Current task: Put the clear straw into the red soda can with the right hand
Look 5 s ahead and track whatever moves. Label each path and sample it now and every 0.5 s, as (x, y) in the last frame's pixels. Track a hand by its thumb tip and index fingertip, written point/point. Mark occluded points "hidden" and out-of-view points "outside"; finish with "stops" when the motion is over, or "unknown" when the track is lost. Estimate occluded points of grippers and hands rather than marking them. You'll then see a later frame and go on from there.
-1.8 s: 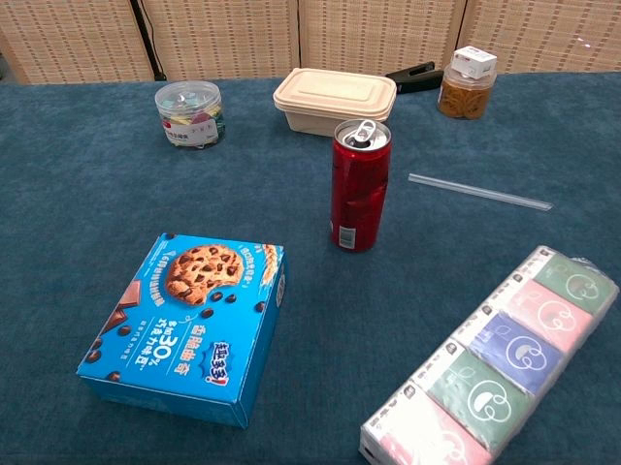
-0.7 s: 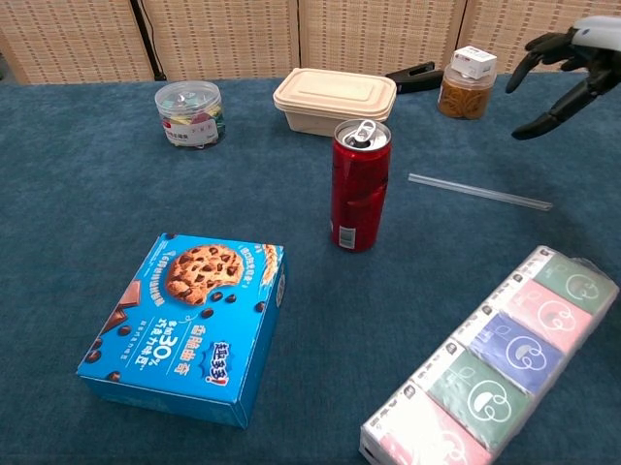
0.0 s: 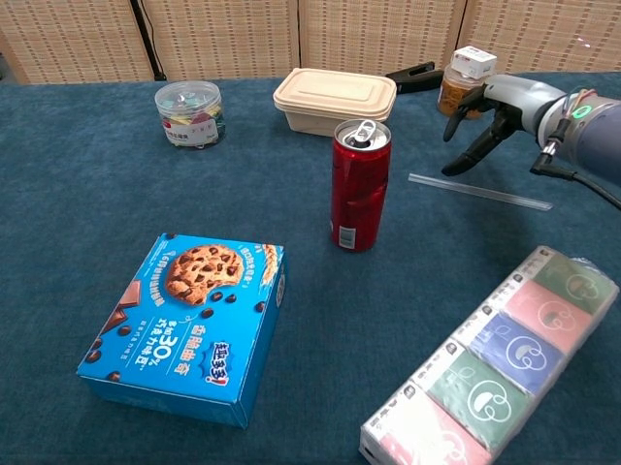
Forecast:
clear plastic straw: (480, 192) (480, 192) (480, 192) (480, 191) (478, 182) (477, 144) (479, 72) (471, 15) (416, 8) (361, 19) (355, 36)
right robot hand: (444, 171)/(446, 139) (439, 182)/(441, 158) (438, 187)/(440, 171) (438, 188)/(441, 176) (438, 182)/(439, 171) (443, 141)/(442, 131) (450, 90)/(448, 78) outside outside (351, 0)/(349, 0) (341, 0)/(338, 0)

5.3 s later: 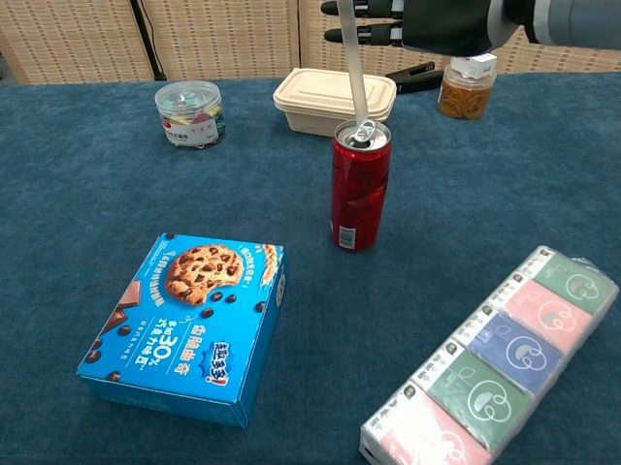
clear plastic straw: (351, 46) (338, 51) (339, 55) (351, 59) (341, 58) (331, 58) (329, 59) (331, 68) (340, 80) (345, 83) (352, 115)
right robot hand: (335, 0)/(332, 0) (323, 0)/(320, 0) (321, 0)/(317, 0) (324, 0)/(320, 0) (318, 0)/(313, 0) (311, 0)/(307, 0) (309, 5)/(304, 5) (316, 25)/(308, 23) (329, 50)/(319, 46) (338, 63)/(319, 55) (343, 65)/(316, 42)

